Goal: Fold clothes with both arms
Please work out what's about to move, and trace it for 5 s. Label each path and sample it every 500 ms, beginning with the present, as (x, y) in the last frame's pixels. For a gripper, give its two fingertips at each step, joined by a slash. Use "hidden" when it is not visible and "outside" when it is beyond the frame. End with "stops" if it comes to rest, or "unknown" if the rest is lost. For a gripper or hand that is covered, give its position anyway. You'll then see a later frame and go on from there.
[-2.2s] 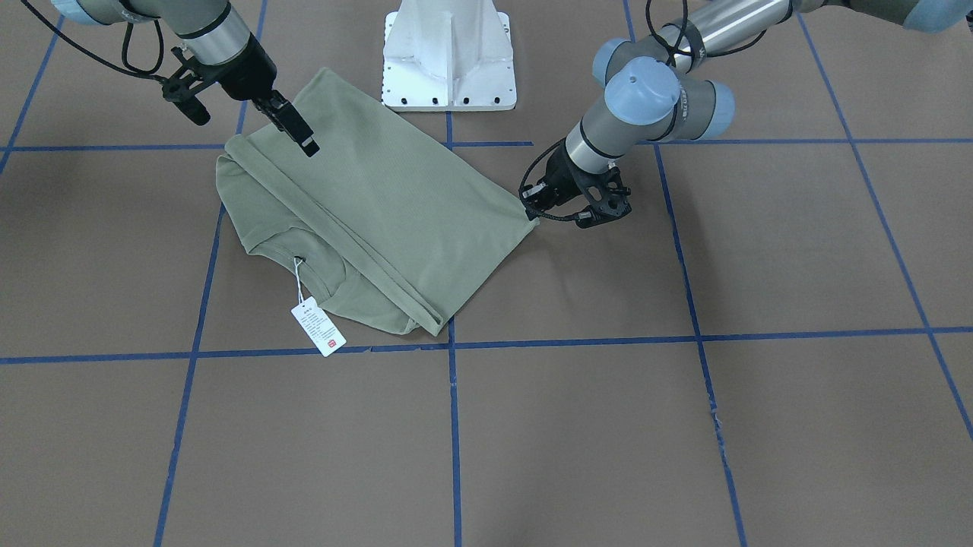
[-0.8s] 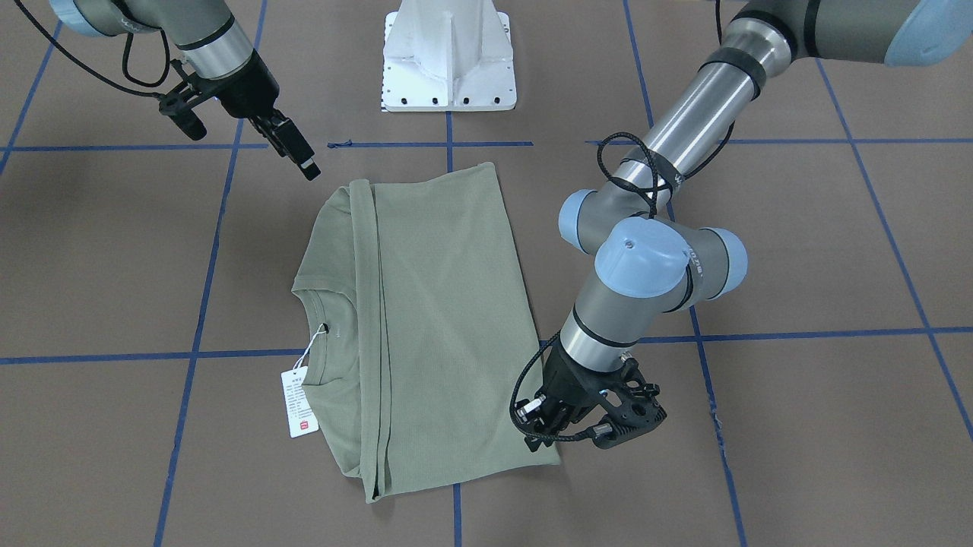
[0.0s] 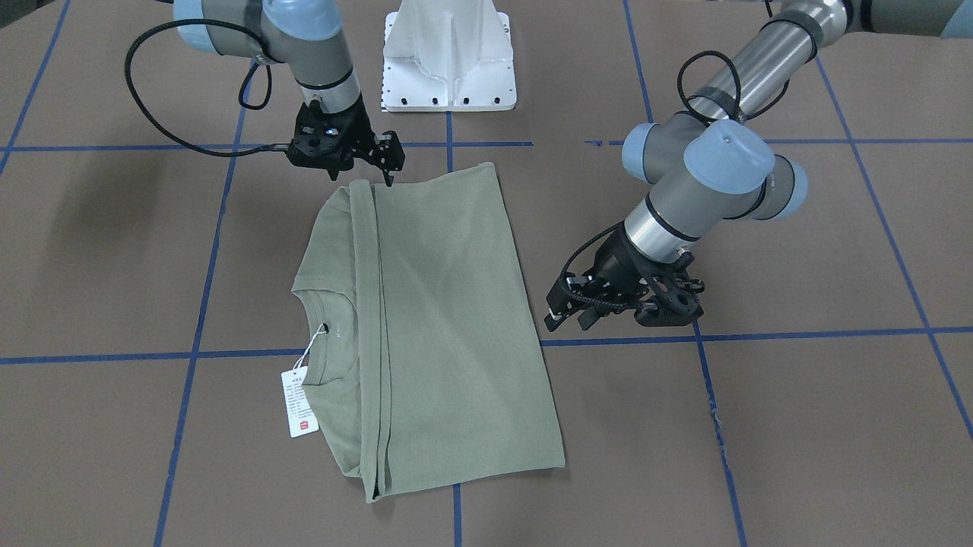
robot's right gripper: (391, 185)/(340, 182) (396, 192)/(345, 200) (380, 192)/(332, 200) (367, 194)/(318, 202) (316, 196)/(265, 203) (308, 181)/(255, 189) (362, 192)/(312, 201) (372, 197)/(338, 206) (370, 191)/(337, 200) (362, 191)/(338, 198) (347, 196)/(346, 196)

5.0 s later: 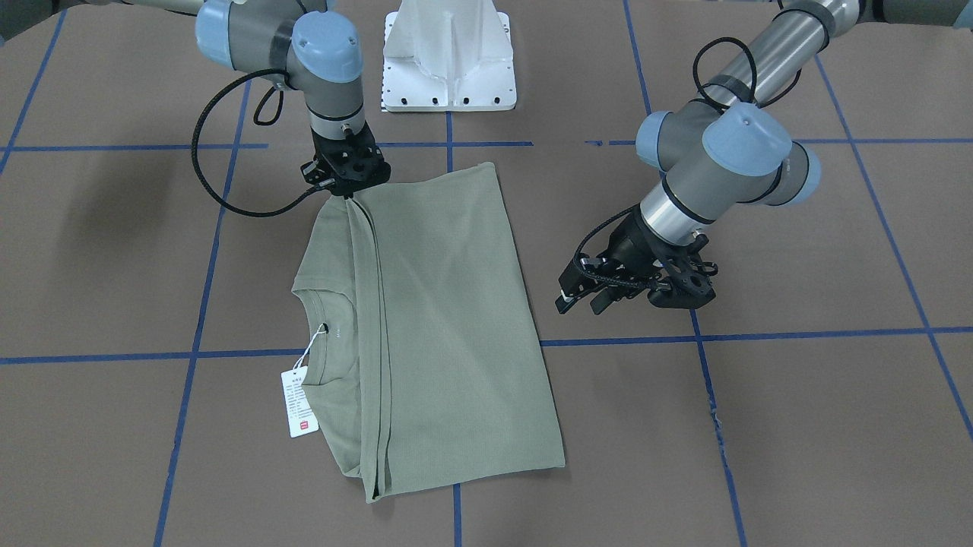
robot's right gripper: (346, 195)/(345, 196) (317, 185)/(316, 185) (318, 179)/(316, 179) (334, 185)/(297, 184) (347, 205)/(312, 189) (355, 217)/(325, 198) (349, 216)/(316, 194) (345, 214)/(312, 192) (343, 214)/(315, 194) (336, 210)/(324, 202) (334, 206)/(332, 204)

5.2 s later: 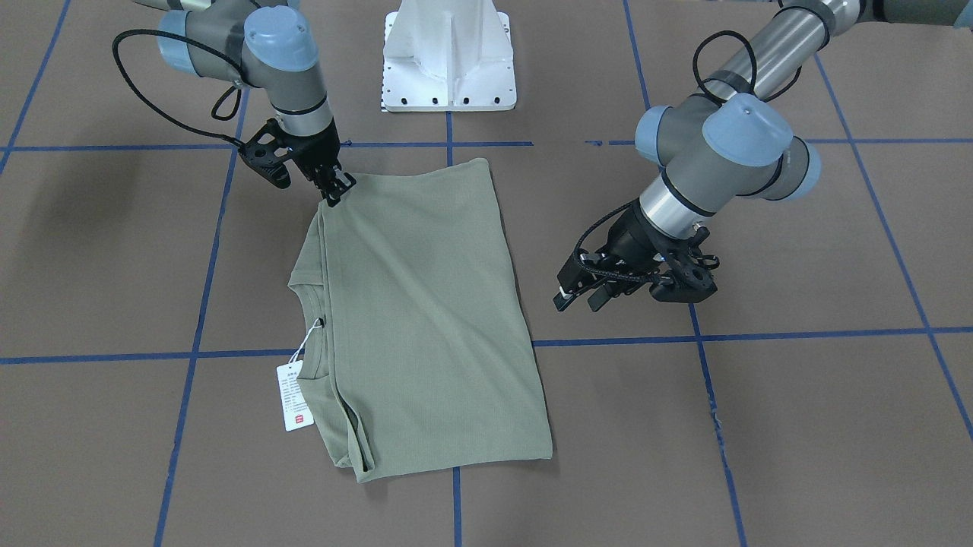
green T-shirt with white tag: (421, 319) (421, 319) (420, 318) (420, 318) (420, 317) (420, 316) (417, 303) (413, 286) (412, 299) (410, 311) (407, 326)
robot's left gripper: (589, 308)/(557, 308) (547, 262)/(519, 265) (511, 196)/(487, 199) (498, 172)/(474, 175) (493, 168)/(474, 171) (482, 169)/(480, 170) (498, 161)/(497, 161) (502, 144)/(500, 144) (487, 140)/(486, 140) (511, 214)/(509, 215) (505, 295)/(503, 295)
robot's right gripper: (334, 204)/(332, 203) (331, 196)/(329, 194) (336, 185)/(334, 183) (335, 183)/(333, 181) (335, 183)/(333, 181) (335, 182)/(333, 181) (348, 167)/(346, 166) (352, 150)/(351, 149) (343, 139)/(341, 138) (320, 197)/(318, 195) (315, 291)/(313, 289)

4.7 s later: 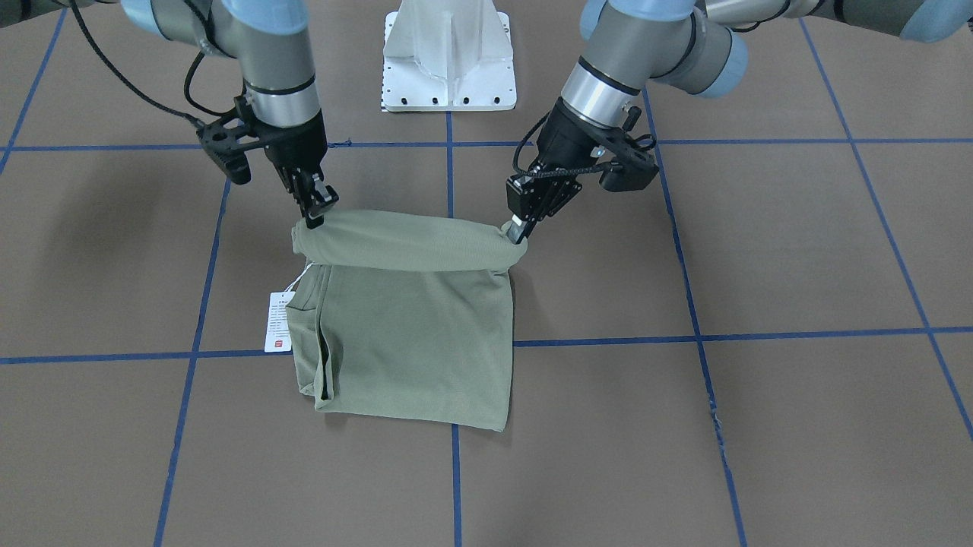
green T-shirt with white tag: (409, 318) (405, 333) (401, 349) (398, 358) stops
robot's left gripper: (514, 256)/(512, 257) (498, 325)/(496, 326) (526, 414)/(518, 416) (594, 412)/(544, 422) (663, 386)/(607, 382) (809, 361)/(747, 341) outside/(903, 299) outside/(971, 241) outside stops
robot's right gripper: (312, 244)/(310, 241) (318, 319)/(316, 316) (289, 389)/(279, 384) (245, 435)/(192, 417) (181, 440)/(120, 418) (16, 400)/outside outside outside outside outside outside

